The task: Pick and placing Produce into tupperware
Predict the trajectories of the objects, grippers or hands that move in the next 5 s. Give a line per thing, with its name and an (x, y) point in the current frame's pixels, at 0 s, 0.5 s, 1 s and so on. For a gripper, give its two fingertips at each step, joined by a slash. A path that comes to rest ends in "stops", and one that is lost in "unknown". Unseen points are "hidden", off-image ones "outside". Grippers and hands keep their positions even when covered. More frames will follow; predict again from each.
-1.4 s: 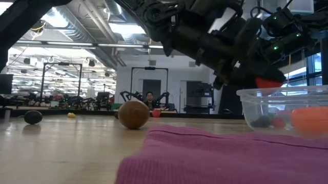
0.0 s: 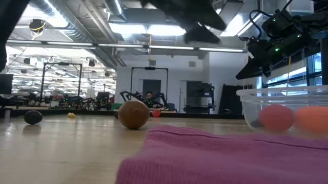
robot's left gripper: (220, 41)/(227, 28) (157, 22)/(136, 21) (160, 64)/(133, 65) (158, 86)/(129, 84) (171, 83)/(148, 81) (172, 82)/(150, 80) (171, 84)/(150, 83) (171, 83)/(151, 83) (174, 81)/(154, 86) (164, 85)/(137, 86) (150, 96)/(114, 94)

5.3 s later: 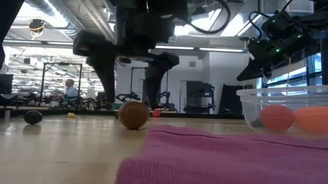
brown kiwi: (134, 114) (133, 114) (132, 114) (131, 114) (132, 114) (134, 114) (132, 114) (133, 114) (159, 96) (207, 55) (236, 51)
robot's left gripper: (151, 104)/(114, 104) (146, 115)/(109, 117) (147, 117)/(110, 120) (149, 117)/(113, 120) (151, 117)/(115, 120) (150, 117)/(117, 120) (148, 119)/(115, 122) (135, 126)/(111, 128) (144, 124)/(128, 127) (203, 78)/(204, 75) (250, 51)/(261, 45)

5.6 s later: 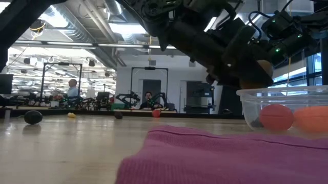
red oval fruit: (276, 118) (276, 118) (276, 118) (276, 118) (276, 118) (288, 118) (293, 118) stops
brown kiwi: (256, 75) (264, 65) (267, 64) (264, 67) (264, 75) (262, 100) (272, 116) stops
orange oblong fruit: (315, 120) (315, 120) (315, 120) (315, 120) (315, 120) (323, 119) stops
robot's left gripper: (256, 89)/(269, 84) (264, 78)/(279, 71) (267, 78)/(283, 70) (264, 79)/(281, 72) (265, 82)/(281, 76) (265, 92)/(281, 87) (265, 65)/(281, 57) (198, 30)/(204, 19) (116, 51)/(113, 46) (85, 93)/(70, 88) (61, 112)/(38, 110)
robot's right gripper: (237, 81)/(238, 82) (237, 82)/(238, 82) (239, 84)/(239, 84) (239, 84)/(239, 84) (238, 84)/(239, 84) (239, 84)/(239, 84) (239, 84)/(239, 85) (241, 87)/(241, 87) stops

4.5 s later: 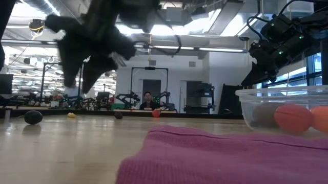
dark green round fruit: (33, 118) (33, 118) (33, 118) (33, 118) (33, 118) (33, 118) (49, 112) (141, 60) (213, 38) (240, 55) (266, 71)
robot's left gripper: (85, 93)/(70, 88) (61, 112)/(38, 110) (58, 113)/(35, 112) (45, 117)/(20, 117) (45, 123)/(20, 124) (41, 125)/(22, 126) (38, 124)/(29, 124) (143, 84)/(142, 79) (249, 6)/(251, 0) (287, 59)/(291, 53) (281, 85)/(288, 79)
robot's right gripper: (241, 87)/(242, 88) (241, 87)/(242, 88) (241, 87)/(242, 88) (241, 87)/(242, 88) (241, 88)/(242, 88) (241, 88)/(242, 88) (241, 88)/(242, 88) (240, 86)/(241, 87) (237, 82)/(238, 82) stops

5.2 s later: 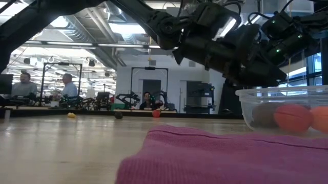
small dark berry: (118, 115) (118, 115) (118, 115) (118, 115) (118, 115) (118, 115) (118, 115) (118, 115) (118, 115) (146, 90) (210, 45)
robot's left gripper: (278, 83)/(285, 77) (205, 50)/(207, 46) (142, 58)/(142, 56) (142, 64)/(142, 61) (143, 72)/(140, 70) (128, 101)/(124, 101) (124, 112)/(119, 114) (120, 117)/(114, 119) (118, 118)/(116, 119) (134, 108)/(135, 107) (214, 33)/(216, 29)

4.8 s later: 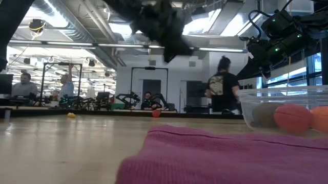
small dark berry: (187, 52) (244, 36) (263, 76) hidden hidden hidden hidden hidden hidden hidden hidden
robot's left gripper: (191, 57)/(192, 52) (244, 37)/(247, 34) (264, 80)/(267, 75) (268, 87)/(273, 82) (252, 90)/(257, 78) (188, 70)/(192, 65) (140, 68)/(148, 69) (116, 70)/(124, 72) (136, 77)/(146, 77) (148, 102)/(158, 103) (154, 106)/(164, 105)
robot's right gripper: (236, 80)/(236, 81) (236, 80)/(236, 81) (237, 83)/(238, 83) (239, 85)/(239, 85) (242, 89)/(243, 90) (242, 89)/(243, 89) (239, 85)/(240, 86) (239, 85)/(240, 86) (236, 80)/(236, 81) stops

